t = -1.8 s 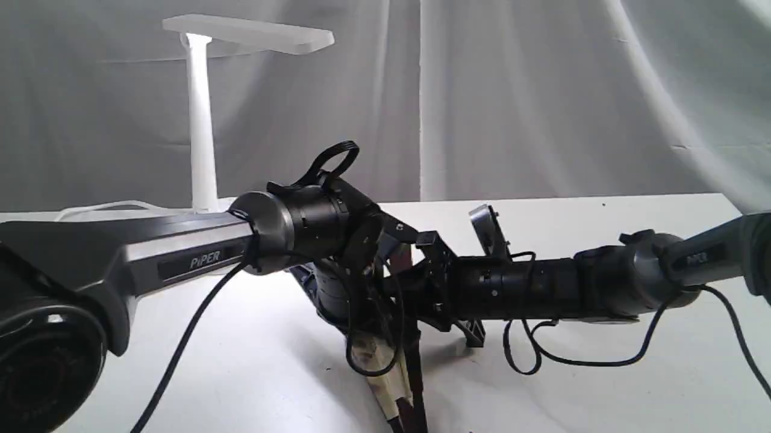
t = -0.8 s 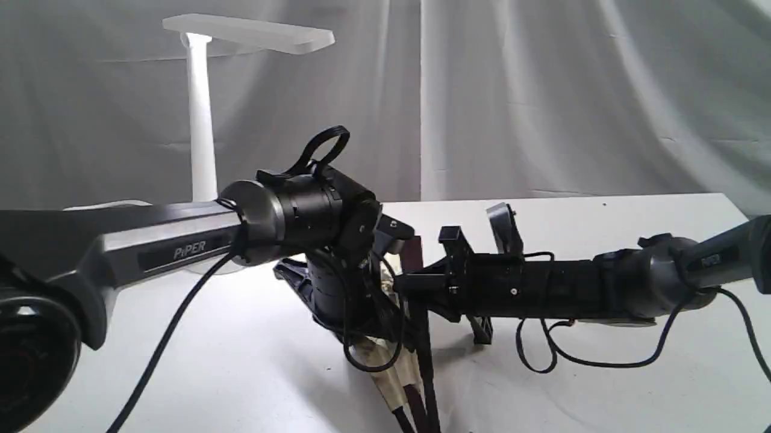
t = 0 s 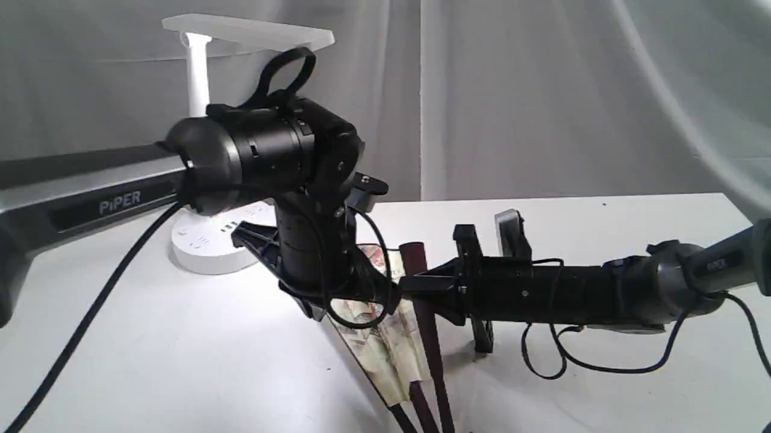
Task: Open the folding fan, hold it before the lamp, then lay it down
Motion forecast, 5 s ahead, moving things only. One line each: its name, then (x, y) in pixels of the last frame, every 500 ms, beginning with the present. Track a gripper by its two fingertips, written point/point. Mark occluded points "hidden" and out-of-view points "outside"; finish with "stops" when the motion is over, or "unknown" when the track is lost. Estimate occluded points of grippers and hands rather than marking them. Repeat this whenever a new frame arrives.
painted folding fan: (398, 328) (414, 325) (424, 317) (424, 299) (423, 284) stops
robot's left gripper: (322, 313)/(322, 313) (383, 339)/(383, 339) (345, 346)/(345, 346) (297, 346)/(297, 346) (282, 333)/(282, 333) (131, 328)/(131, 328) (203, 371)/(203, 371) (233, 316)/(234, 316) (252, 261)/(252, 261) (315, 305)/(322, 289) (361, 287)/(376, 244)
robot's right gripper: (397, 294)/(398, 298) (422, 286)/(422, 290) (430, 282)/(431, 286) (435, 242)/(435, 245) stops

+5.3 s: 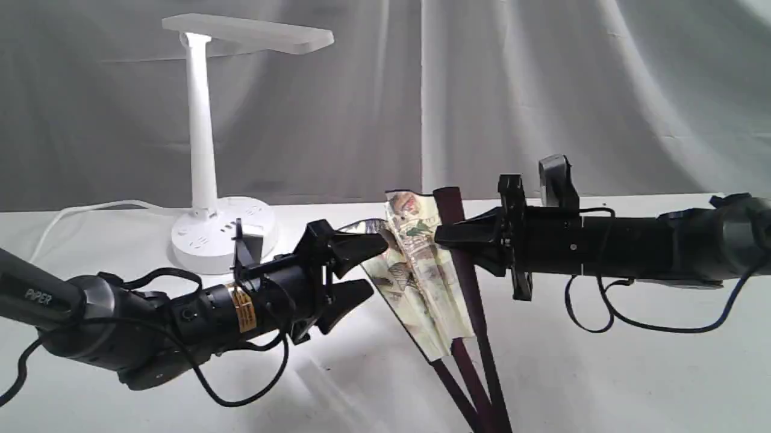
painted folding fan: (423, 289) (424, 289) (425, 290) (425, 290) (426, 292) (445, 298) (423, 306) (417, 316) (420, 319) (425, 322) (426, 314)
robot's left gripper: (373, 284)/(386, 241) (375, 279)/(386, 238) (387, 271)/(394, 242) (390, 255)/(391, 251) (392, 251)/(392, 250) (403, 259)/(403, 258) (380, 260)/(380, 259) (386, 273)/(386, 272) (390, 273)/(390, 272) (401, 280)/(401, 280) (389, 274)/(389, 273)
robot's right gripper: (434, 238)/(435, 241) (434, 238)/(435, 241) (434, 238)/(435, 241) (435, 238)/(436, 242) (435, 240)/(436, 245) (422, 221)/(432, 253) (442, 221)/(453, 253) (429, 234)/(441, 265) (427, 250)/(437, 271) (430, 257)/(432, 261) (447, 246)/(448, 250)

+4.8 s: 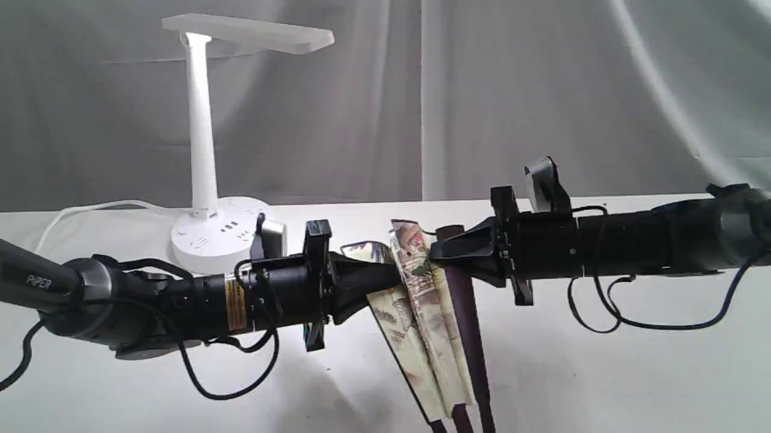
painted folding fan: (428, 324) (424, 300) (421, 271) (417, 243) (412, 218) (404, 210) (401, 211) (405, 213) stops
robot's left gripper: (401, 280)/(401, 279) (364, 263)/(364, 263) (309, 250)/(309, 250) (256, 228)/(256, 227) (225, 223)/(225, 222) (179, 247)/(179, 246) (174, 264)/(174, 262) (172, 256)/(172, 254) (174, 268)/(174, 266) stops
robot's right gripper: (430, 257)/(432, 260) (468, 231)/(469, 235) (506, 209)/(507, 212) (569, 192)/(569, 195) (600, 184)/(600, 188) (618, 188)/(618, 191) (620, 192)/(620, 196) (636, 193)/(635, 197) (641, 210)/(641, 214) stops

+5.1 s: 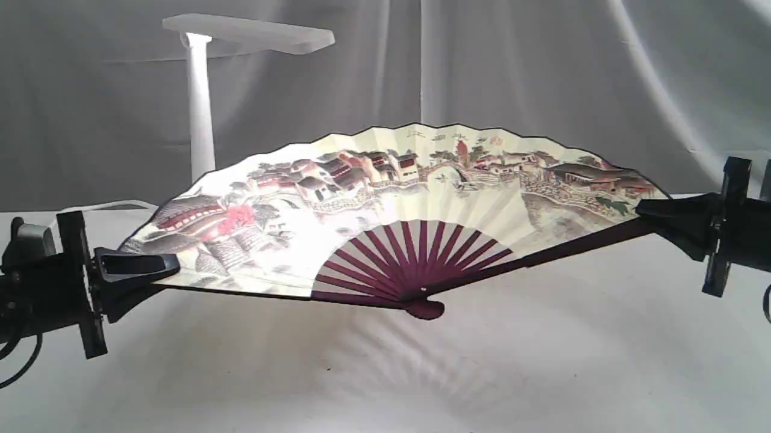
painted folding fan: (407, 215) (405, 198) (398, 164) (388, 140) (376, 114) (376, 109) (378, 117) (383, 158) (390, 255) (398, 321) (400, 352)
robot's left gripper: (174, 268)/(174, 266) (169, 252)/(169, 251) (145, 181)/(144, 179) (129, 184)/(129, 182) (111, 145)/(111, 143) (109, 150)/(108, 149) (112, 157)/(112, 155) (121, 209)/(121, 207) (130, 302)/(130, 301) (135, 381)/(136, 379) (131, 406)/(132, 403)
robot's right gripper: (641, 209)/(641, 213) (643, 200)/(643, 204) (653, 159)/(652, 163) (644, 132)/(643, 137) (648, 115)/(647, 120) (651, 101)/(650, 106) (651, 101)/(651, 106) (641, 160)/(641, 165) (637, 226)/(637, 230) (631, 287)/(631, 291) (633, 319)/(635, 323)

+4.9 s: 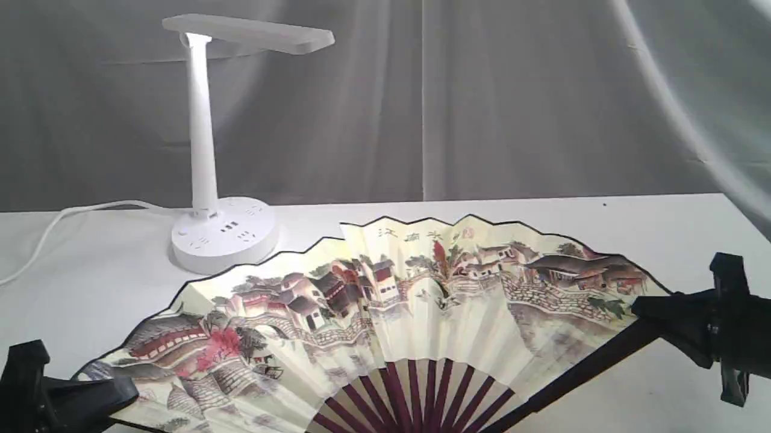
painted folding fan: (400, 346) (401, 375) (426, 370) stops
robot's left gripper: (135, 396)/(135, 394) (124, 423)/(128, 415) outside/(119, 416) outside/(123, 407) (95, 396)/(115, 387) (97, 388)/(109, 383) stops
robot's right gripper: (630, 306)/(631, 309) (636, 335)/(638, 341) (649, 331)/(672, 362) (680, 318)/(738, 358) (712, 276)/(746, 283) (628, 201)/(633, 198) (669, 150)/(674, 141) (583, 169)/(583, 169) (485, 180)/(485, 180) (561, 227)/(561, 227) (638, 209)/(638, 209)

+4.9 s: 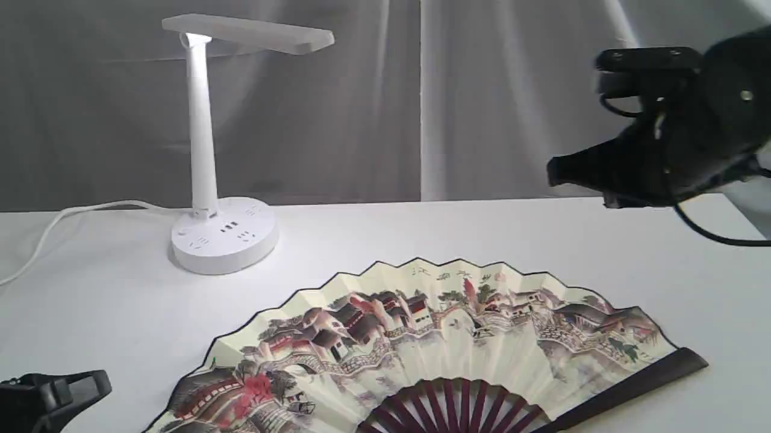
robot's left gripper: (98, 385)/(109, 379) (104, 392)/(115, 386) (109, 387)/(116, 384) outside outside outside outside outside outside outside outside
robot's right gripper: (614, 197)/(614, 197) (707, 266)/(707, 266) outside outside outside outside outside outside outside outside outside

